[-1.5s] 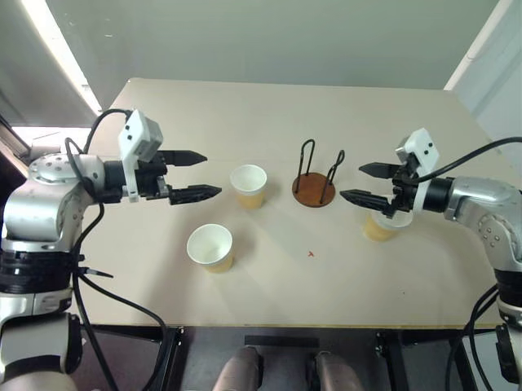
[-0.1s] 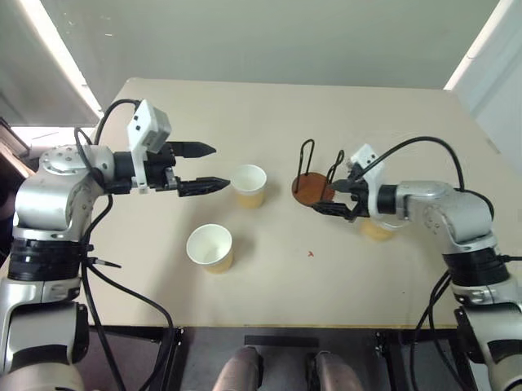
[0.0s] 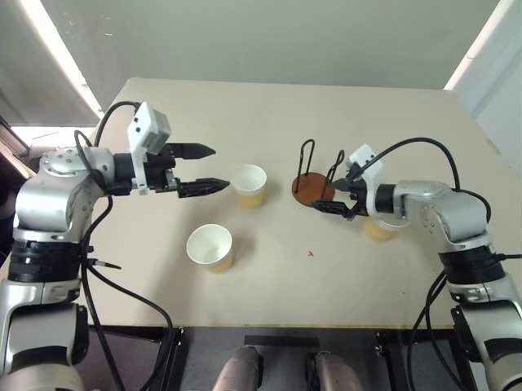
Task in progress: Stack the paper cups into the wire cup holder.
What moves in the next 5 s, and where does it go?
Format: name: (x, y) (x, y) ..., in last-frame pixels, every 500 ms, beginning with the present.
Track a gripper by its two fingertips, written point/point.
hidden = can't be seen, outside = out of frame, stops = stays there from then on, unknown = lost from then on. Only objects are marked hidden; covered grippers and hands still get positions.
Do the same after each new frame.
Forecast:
wire cup holder with wooden base: (316, 178) (318, 181) (319, 185) (320, 195) (321, 214) (322, 233) (323, 240) stops
yellow and white paper cup: (211, 248) (211, 248) (211, 248) (211, 248) (211, 248) (211, 248) (211, 248) (210, 249) (210, 249) (214, 248) (246, 232)
left gripper: (216, 152)/(230, 183) (220, 157)/(231, 190) (224, 162)/(232, 196) (235, 165)/(237, 204) (241, 171)/(241, 211) (246, 178)/(245, 218) (237, 198)/(232, 241) (222, 228)/(210, 272) (212, 253)/(195, 298) (213, 256)/(213, 272) (242, 237)/(246, 250)
right gripper: (330, 184)/(311, 205) (327, 184)/(314, 199) (323, 185)/(317, 194) (321, 191)/(320, 195) (329, 213)/(328, 227) (338, 236)/(335, 259) (351, 246)/(354, 274) (360, 237)/(367, 267) (367, 229)/(376, 261) (361, 224)/(369, 257) (369, 215)/(375, 247)

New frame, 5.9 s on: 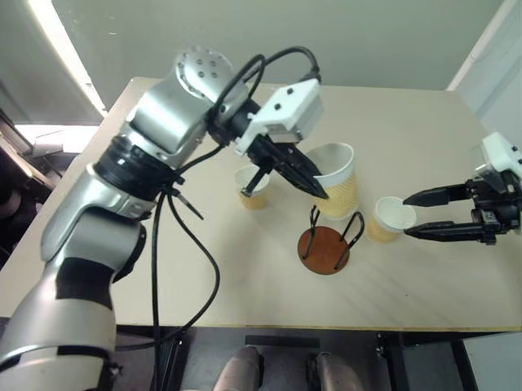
yellow and white paper cup: (333, 180) (342, 193) (339, 227) (333, 233) stops
yellow and white paper cup: (391, 219) (392, 220) (394, 220) (392, 219) (391, 219) (391, 219) (393, 218) (414, 186) (360, 184) (348, 200) (334, 226)
left gripper: (324, 178)/(329, 198) (335, 192)/(337, 210) (347, 213)/(333, 231) (346, 151)/(329, 193) (307, 149)/(294, 195) (266, 163)/(259, 206) (260, 155)/(254, 200) (238, 147)/(236, 193) stops
right gripper: (402, 203)/(404, 231) (412, 203)/(411, 233) (412, 198)/(410, 229) (407, 200)/(404, 230) (399, 205)/(398, 238) (389, 209)/(391, 246) (396, 223)/(391, 237) (427, 189)/(414, 204) (374, 191)/(365, 208) (360, 207)/(356, 222) (338, 224)/(348, 240)

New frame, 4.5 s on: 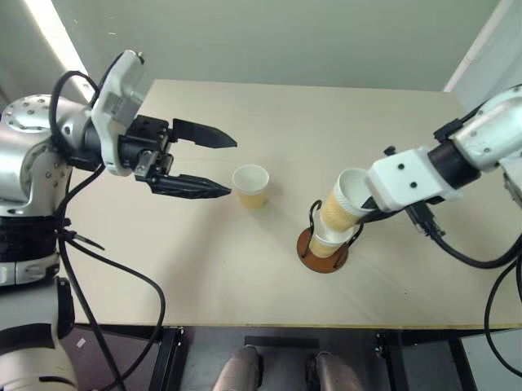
yellow and white paper cup: (348, 200) (334, 226) stops
yellow and white paper cup: (251, 186) (251, 186) (251, 186) (251, 187) (251, 187) (253, 186) (254, 184) (261, 173) (304, 151) (340, 162) (339, 189)
left gripper: (237, 144)/(232, 191) (239, 146)/(233, 191) (241, 138)/(245, 181) (248, 166)/(245, 205) (249, 172)/(244, 208) (251, 179)/(249, 205) (253, 186)/(254, 201) (259, 178)/(264, 191) (299, 154)/(305, 173) (335, 163)/(337, 184) (347, 184)/(340, 206)
right gripper: (360, 207)/(356, 222) (338, 224)/(348, 240) (338, 166)/(347, 200) (343, 159)/(347, 193) (336, 160)/(339, 195) (339, 152)/(341, 187) (343, 145)/(343, 179) (365, 138)/(366, 170) (394, 166)/(398, 199) (410, 172)/(413, 208) (415, 169)/(417, 206)

